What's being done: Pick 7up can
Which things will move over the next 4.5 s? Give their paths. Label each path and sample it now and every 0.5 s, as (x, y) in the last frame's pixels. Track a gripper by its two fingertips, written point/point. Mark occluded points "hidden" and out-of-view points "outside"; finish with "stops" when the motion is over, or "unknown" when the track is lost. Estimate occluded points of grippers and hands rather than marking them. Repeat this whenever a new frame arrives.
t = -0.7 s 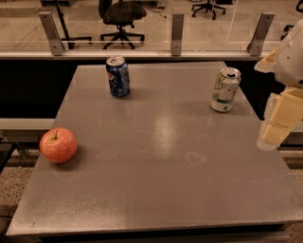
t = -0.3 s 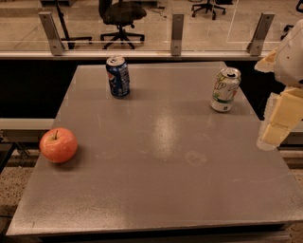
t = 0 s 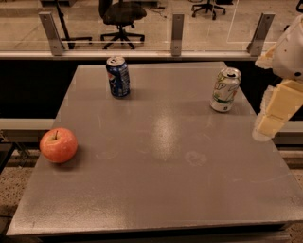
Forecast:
white and green 7up can: (225, 90) (225, 90) (225, 90) (225, 90) (225, 90) (225, 90) (225, 90) (224, 89) (221, 82) (217, 75)
robot gripper with yellow fingers: (260, 138)/(258, 121) (251, 120)/(251, 106) (243, 108)/(244, 95) (236, 101)/(238, 89) (231, 101)/(233, 88) (224, 104)/(227, 91) (218, 102)/(221, 89) (218, 96)/(219, 85) (215, 87)/(215, 77) (212, 80)/(212, 71)

